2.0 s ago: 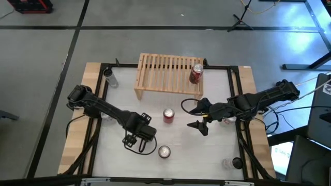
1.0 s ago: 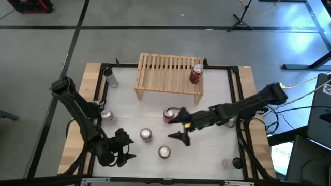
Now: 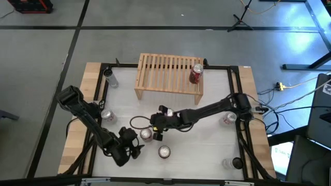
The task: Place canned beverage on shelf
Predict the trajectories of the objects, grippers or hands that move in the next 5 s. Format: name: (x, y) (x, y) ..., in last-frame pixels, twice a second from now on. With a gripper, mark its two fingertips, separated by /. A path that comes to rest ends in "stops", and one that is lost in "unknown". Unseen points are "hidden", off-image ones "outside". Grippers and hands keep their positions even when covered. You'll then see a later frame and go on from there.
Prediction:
silver and red soda can: (146, 135) (146, 136) (146, 138) (146, 138) (146, 137) (145, 137) (148, 133) (169, 116) (197, 93) (199, 86) (197, 85)
robot's left gripper: (138, 136)/(144, 145) (134, 130)/(141, 139) (133, 128)/(140, 137) (130, 133)/(136, 143) (130, 133)/(136, 143) (130, 133)/(136, 143) (130, 133)/(136, 143) (130, 132)/(135, 142) (130, 132)/(135, 142) (131, 132)/(137, 142) (132, 131)/(137, 141)
robot's right gripper: (150, 127)/(151, 122) (150, 134)/(151, 129) (154, 139)/(155, 134) (146, 140)/(147, 129) (143, 143)/(144, 131) (144, 142)/(145, 131) (145, 140)/(146, 131) (166, 121)/(168, 110) (196, 97)/(200, 87) (196, 89)/(201, 81) (194, 84)/(199, 77)

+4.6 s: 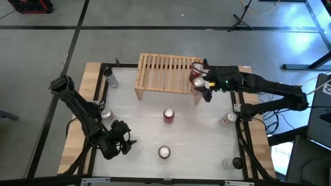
red soda can: (169, 116) (169, 116) (169, 116) (169, 116) (169, 116) (169, 116) (169, 116) (169, 116) (169, 115) (170, 109) (173, 95)
robot's left gripper: (132, 131)/(137, 141) (132, 131)/(137, 141) (132, 131)/(138, 141) (132, 132)/(138, 142) (141, 134)/(145, 144) (149, 126)/(153, 137) (163, 109)/(168, 119) (169, 106)/(173, 116) (168, 109)/(173, 119) (175, 109)/(178, 117) (175, 82)/(179, 90)
robot's right gripper: (196, 87)/(200, 79) (194, 84)/(198, 77) (193, 84)/(199, 74) (197, 80)/(203, 69) (194, 107)/(196, 95) (185, 128)/(188, 115) (194, 130)/(197, 117) (201, 130)/(202, 117) (206, 129)/(206, 116) (209, 128)/(208, 114) (212, 121)/(213, 108)

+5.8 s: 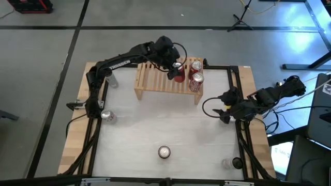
robot's left gripper: (180, 66)/(182, 73) (180, 66)/(183, 74) (182, 66)/(184, 75) (183, 65)/(186, 77) (177, 62)/(181, 74) (167, 99)/(170, 114) (157, 129)/(160, 146) (144, 142)/(150, 157) (156, 144)/(165, 155) (160, 144)/(169, 155) (160, 147)/(168, 159)
robot's right gripper: (213, 109)/(218, 98) (213, 109)/(219, 98) (213, 109)/(219, 98) (213, 109)/(219, 98) (214, 110)/(219, 99) (211, 113)/(215, 102) (201, 126)/(203, 113) (194, 134)/(195, 121) (195, 135)/(195, 122) stops

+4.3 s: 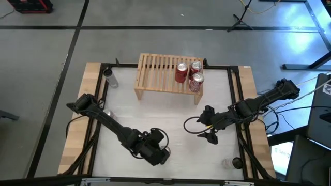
red soda can: (164, 152) (164, 152) (163, 152) (164, 150) (163, 144) (167, 131) (174, 95) (180, 79) (182, 83) stops
robot's left gripper: (159, 143)/(169, 153) (160, 145)/(169, 156) (160, 144)/(168, 157) (161, 143)/(168, 154) (165, 138)/(172, 147) (171, 128)/(176, 137) (180, 85)/(187, 93) (179, 70)/(187, 77) (184, 76)/(191, 83) (183, 74)/(190, 81) (183, 73)/(190, 81)
robot's right gripper: (197, 135)/(197, 122) (198, 135)/(197, 122) (197, 135)/(197, 122) (197, 135)/(197, 122) (197, 135)/(198, 123) (201, 131)/(201, 118) (209, 122)/(209, 109) (211, 113)/(214, 100) stops

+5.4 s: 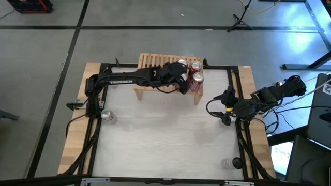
silver soda can: (109, 116) (109, 116) (109, 116) (109, 116) (109, 116) (109, 116) (109, 116) (109, 116) (121, 116) (137, 113) (146, 99)
robot's left gripper: (182, 70)/(191, 80) (175, 69)/(183, 79) (144, 83)/(154, 92) (126, 89)/(135, 100) (111, 102)/(117, 111) (107, 108)/(114, 118) (104, 108)/(112, 117) (105, 113)/(111, 121) (117, 111)/(121, 118) (132, 105)/(136, 113) (142, 91)/(147, 98)
robot's right gripper: (211, 112)/(214, 99) (211, 112)/(214, 99) (211, 112)/(214, 99) (210, 112)/(213, 99) (208, 108)/(212, 96) (208, 110)/(212, 99) (208, 110)/(212, 99) (208, 109)/(213, 98) (208, 110)/(212, 99) (210, 116)/(212, 104) (213, 120)/(213, 107)

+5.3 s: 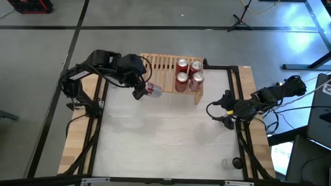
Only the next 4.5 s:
silver soda can: (152, 90) (156, 112) hidden hidden hidden hidden hidden hidden hidden (158, 128)
robot's left gripper: (142, 85)/(147, 92) (146, 105)/(151, 114) (155, 120)/(158, 129) (150, 126)/(151, 135) (153, 125)/(156, 134) (155, 124)/(158, 133) (156, 123)/(159, 133) (157, 120)/(160, 132) (151, 117)/(156, 128) (149, 113)/(156, 124)
robot's right gripper: (212, 118)/(213, 105) (216, 120)/(216, 108) (217, 123)/(217, 111) (217, 122)/(216, 110) stops

